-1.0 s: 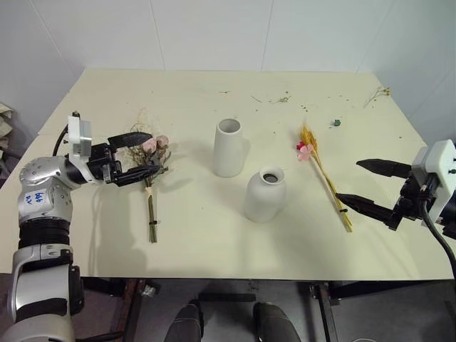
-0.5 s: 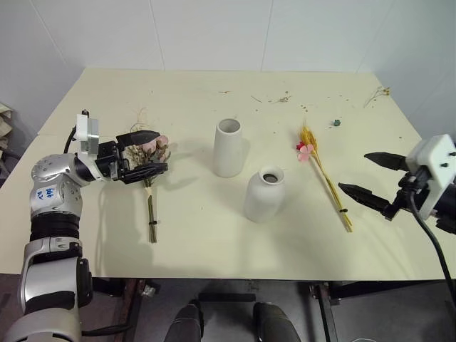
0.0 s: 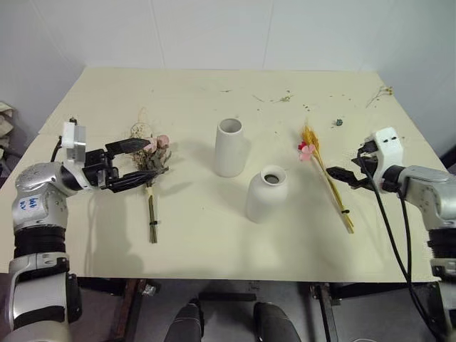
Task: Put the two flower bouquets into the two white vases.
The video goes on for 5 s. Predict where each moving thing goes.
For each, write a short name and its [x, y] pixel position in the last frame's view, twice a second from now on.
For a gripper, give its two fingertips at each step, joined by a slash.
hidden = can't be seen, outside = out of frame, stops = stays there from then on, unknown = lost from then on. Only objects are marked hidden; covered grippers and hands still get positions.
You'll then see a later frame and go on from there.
yellow wheat bouquet with pink and red flowers: [321, 168] [321, 168] [325, 88] [315, 46] [293, 47] [277, 50] [274, 71] [266, 90] [259, 120] [258, 120] [262, 120]
left gripper: [151, 142]/[158, 172] [139, 139]/[147, 170] [143, 135]/[153, 167] [146, 134]/[156, 166] [148, 135]/[156, 166] [148, 135]/[157, 167] [148, 134]/[157, 165] [149, 133]/[158, 164] [150, 130]/[160, 159] [139, 134]/[164, 146] [140, 176]/[167, 179]
right gripper: [326, 170]/[351, 160] [315, 177]/[331, 170] [324, 109]/[332, 105] [310, 69]/[315, 65] [283, 71]/[287, 67] [266, 76]/[271, 72] [266, 105]/[270, 102] [259, 125]/[264, 123] [269, 162]/[289, 135] [318, 186]/[335, 154] [341, 178]/[356, 150]

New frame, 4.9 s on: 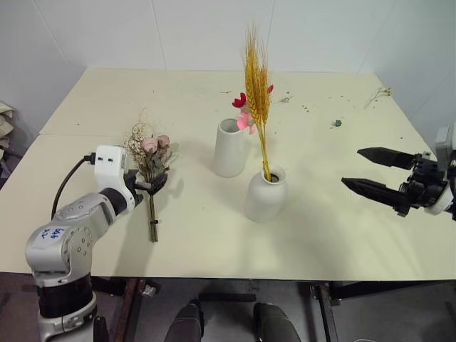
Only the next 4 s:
yellow wheat bouquet with pink and red flowers: [260, 120] [268, 121] [273, 123] [275, 124] stops
dried pink rose bouquet: [149, 171] [155, 170] [155, 170] [181, 116] [208, 61] [232, 16] [245, 31] [252, 46] [265, 68]
left gripper: [140, 171]/[167, 175] [142, 194]/[166, 195] [147, 187]/[155, 189] [180, 134]/[186, 136] [212, 81]/[217, 83] [240, 36]/[245, 38] [251, 53]/[256, 54] [254, 73]/[259, 74] [254, 80]/[264, 99]
right gripper: [341, 179]/[357, 151] [339, 175]/[353, 148] [337, 175]/[352, 148] [337, 177]/[355, 151] [337, 180]/[358, 154] [340, 183]/[364, 157] [340, 186]/[366, 160] stops

